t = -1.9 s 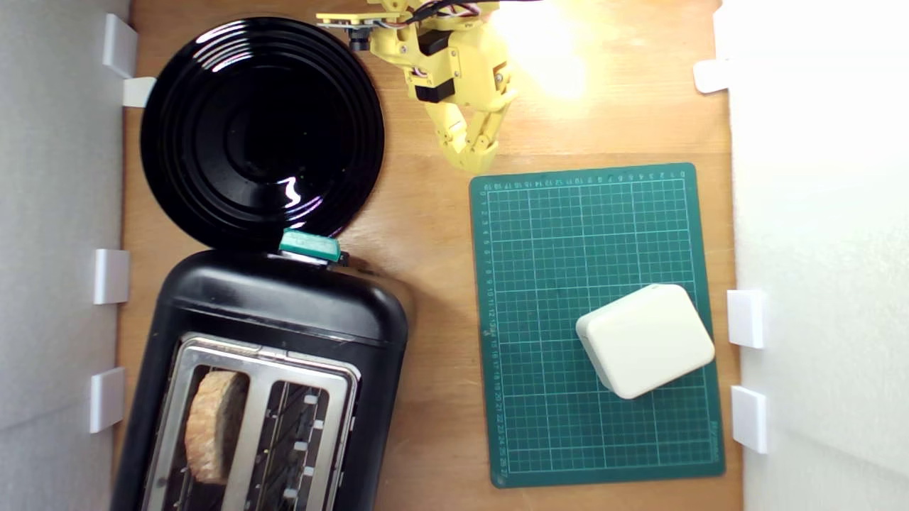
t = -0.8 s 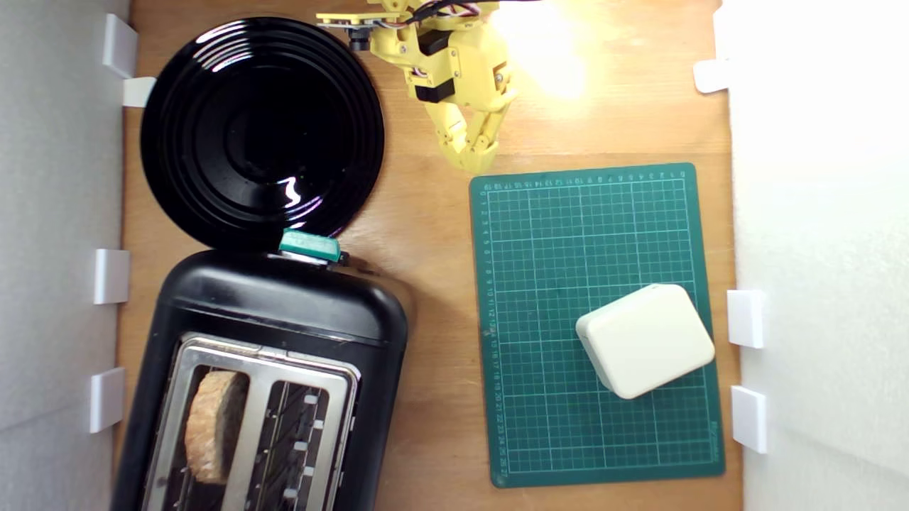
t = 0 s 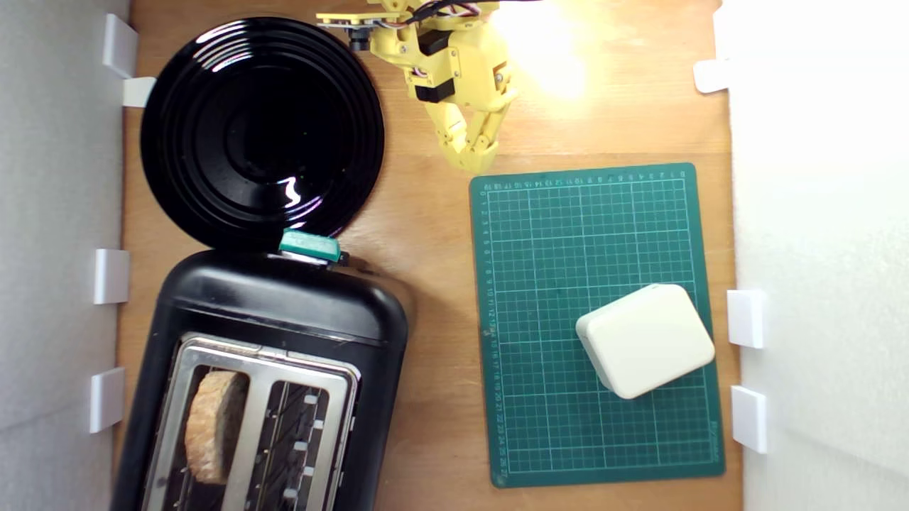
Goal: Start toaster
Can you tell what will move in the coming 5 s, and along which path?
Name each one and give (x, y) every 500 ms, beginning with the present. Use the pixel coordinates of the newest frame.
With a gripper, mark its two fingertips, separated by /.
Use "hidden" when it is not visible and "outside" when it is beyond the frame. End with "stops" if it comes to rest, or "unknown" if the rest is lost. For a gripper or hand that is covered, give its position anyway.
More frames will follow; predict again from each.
slice of bread: (216, 426) (216, 426) (216, 426) (216, 426) (216, 426) (216, 426) (216, 426) (216, 426) (219, 423) (227, 417) (234, 411)
yellow gripper: (469, 172)/(479, 170) (469, 172)/(479, 170) (469, 172)/(479, 170) (443, 171)/(454, 173) (390, 182)/(402, 184) (328, 196)/(341, 199) (314, 224)/(326, 227) (301, 247)/(313, 250) (301, 253)/(312, 256) (308, 255)/(318, 258) (315, 256)/(325, 259)

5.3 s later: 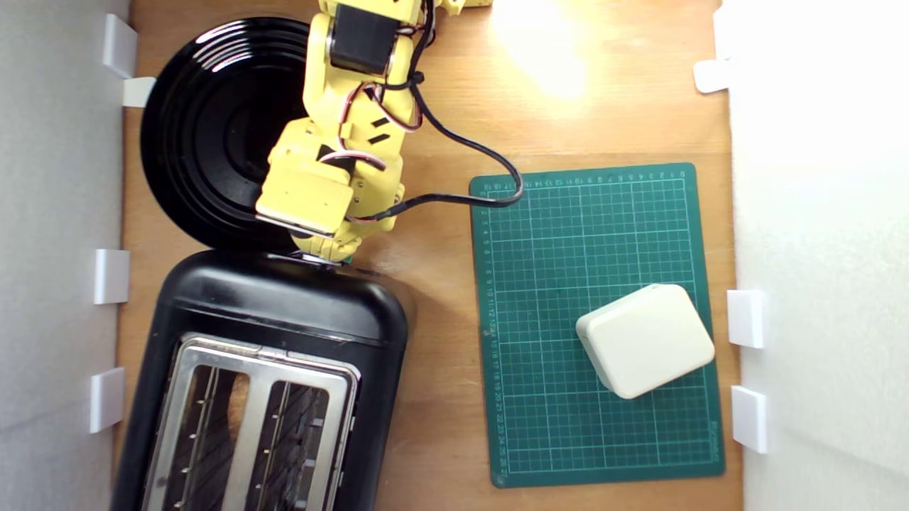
yellow gripper: (318, 257)/(328, 260) (320, 258)/(330, 261) (319, 259)/(329, 261) (318, 260)/(328, 263) (315, 259)/(325, 262) (307, 255)/(317, 258) (310, 253)/(320, 255) (297, 260)/(310, 263) (390, 212)/(405, 214) (440, 181)/(453, 181) (453, 179)/(464, 179)

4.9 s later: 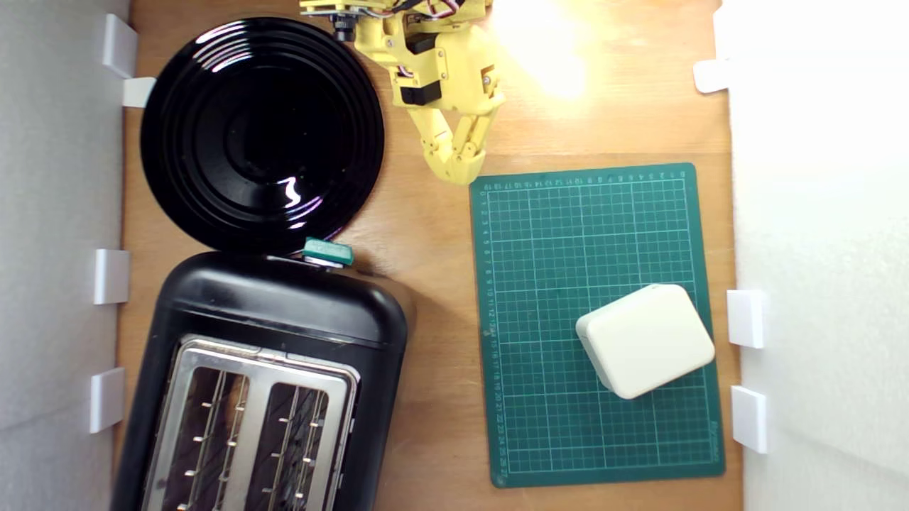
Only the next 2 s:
yellow gripper: (452, 182)/(463, 182) (457, 168)/(467, 168) (456, 160)/(466, 160) stops

